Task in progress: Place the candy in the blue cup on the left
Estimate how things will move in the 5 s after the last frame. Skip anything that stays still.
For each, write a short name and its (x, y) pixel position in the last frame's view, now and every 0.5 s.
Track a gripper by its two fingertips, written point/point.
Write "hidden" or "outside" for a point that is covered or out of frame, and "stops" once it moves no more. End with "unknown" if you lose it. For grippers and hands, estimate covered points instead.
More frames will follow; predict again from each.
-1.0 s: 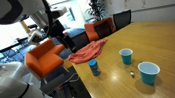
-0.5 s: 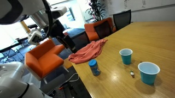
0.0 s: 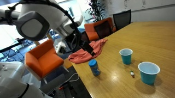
small wrapped candy: (132, 74) (132, 74) (132, 74) (132, 74) hidden hidden hidden hidden hidden (132, 70) (130, 59)
gripper: (94, 55)/(86, 50) (108, 67)/(102, 59) (119, 71)/(114, 63) (128, 73)/(123, 64) (132, 74)/(127, 65) (133, 77)/(128, 68) (133, 79)/(128, 70) (134, 80)/(130, 70) (135, 77)/(132, 72) (134, 74)/(133, 73) (132, 60)/(132, 59)

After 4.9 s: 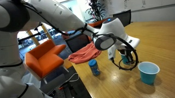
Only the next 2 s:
small wrapped candy: (131, 62) (123, 41) (123, 47) hidden hidden
gripper: (133, 64)/(133, 62) (125, 41)/(124, 40) (125, 48)/(124, 47) (129, 51)/(127, 46) (130, 46)/(126, 38)

